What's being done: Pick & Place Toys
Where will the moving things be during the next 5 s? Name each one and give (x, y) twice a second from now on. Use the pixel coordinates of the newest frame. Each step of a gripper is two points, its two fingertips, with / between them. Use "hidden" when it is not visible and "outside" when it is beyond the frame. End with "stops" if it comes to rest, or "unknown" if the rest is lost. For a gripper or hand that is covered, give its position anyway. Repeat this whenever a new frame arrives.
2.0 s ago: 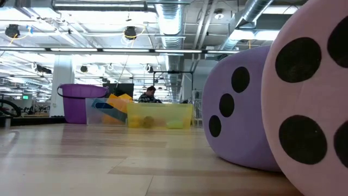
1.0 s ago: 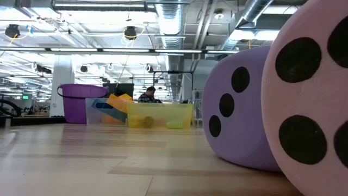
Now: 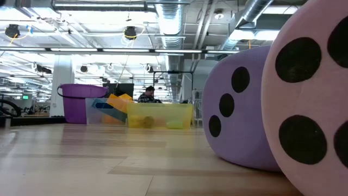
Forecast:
yellow block: hidden hidden hidden hidden hidden hidden (1, 72) (35, 67) (92, 58) (114, 64) hidden
robot's left gripper: outside outside outside outside outside outside outside (35, 56)/(59, 28) (103, 58)/(119, 40) (117, 73)/(131, 64) (108, 79)/(124, 73)

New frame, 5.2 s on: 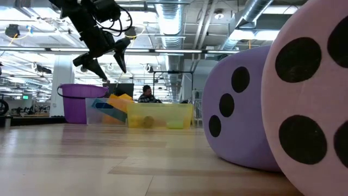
robot's left gripper: (108, 79)/(126, 73) (160, 11)/outside outside outside outside outside outside outside (236, 19)/outside (258, 78)/(283, 40) (310, 110)/(331, 84)
robot's right gripper: outside outside outside outside outside outside outside (304, 10)/(305, 38) (340, 30)/(328, 59) outside outside

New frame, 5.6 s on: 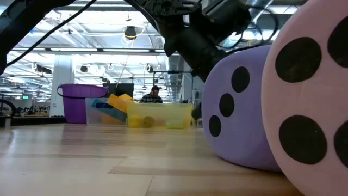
robot's left gripper: (259, 136)/(259, 135) (220, 109)/(220, 109) (234, 104)/(234, 104) (215, 120)/(215, 120) (214, 126)/(216, 125) (210, 124)/(220, 121) (214, 111)/(225, 106) (210, 102)/(219, 99) (202, 116)/(212, 113) (205, 120)/(214, 118) (218, 130)/(223, 131)
robot's right gripper: outside outside/(347, 103) (323, 88)/(319, 102) (318, 87)/(316, 101) stops

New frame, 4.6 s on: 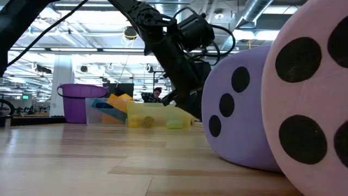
large purple foam die: (258, 108) (258, 108) (258, 108) (258, 108) (258, 108) (258, 108) (258, 108) (258, 108) (258, 108) (258, 108) (268, 109)
robot's left gripper: (206, 120)/(214, 118) (218, 132)/(223, 134) (225, 125)/(222, 129) (224, 68)/(231, 61) (230, 97)/(240, 89) (227, 119)/(239, 114) (219, 138)/(227, 139) (218, 143)/(215, 148) (223, 88)/(223, 83) (208, 83)/(216, 69) (207, 114)/(220, 96)
robot's right gripper: (318, 87)/(316, 102) (318, 86)/(316, 101) (318, 76)/(311, 94) (305, 76)/(295, 89) (286, 84)/(282, 94) (287, 87)/(281, 97) (287, 87)/(281, 97) (294, 80)/(283, 93) (299, 108)/(276, 109) (280, 148)/(260, 140) (271, 145)/(254, 138)

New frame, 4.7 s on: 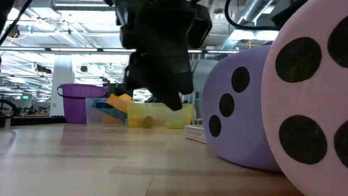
white and red card box: (210, 134) (210, 134) (213, 133) (214, 133) (214, 133) (216, 133) stops
large purple foam die: (258, 108) (274, 109) stops
robot's left gripper: (182, 104)/(192, 90) (201, 127)/(214, 112) (217, 120)/(229, 108) (224, 113)/(236, 98) (217, 141)/(230, 130) (207, 148)/(220, 139) (211, 147)/(224, 137) (218, 142)/(231, 130) stops
robot's right gripper: (273, 145)/(255, 138) (271, 145)/(254, 138) (272, 145)/(254, 138) (264, 140)/(249, 134) (255, 135)/(242, 131) (274, 137)/(255, 136) (261, 113)/(247, 117) (251, 106)/(242, 113) (257, 111)/(247, 119) (263, 122)/(249, 125) (258, 137)/(242, 133)

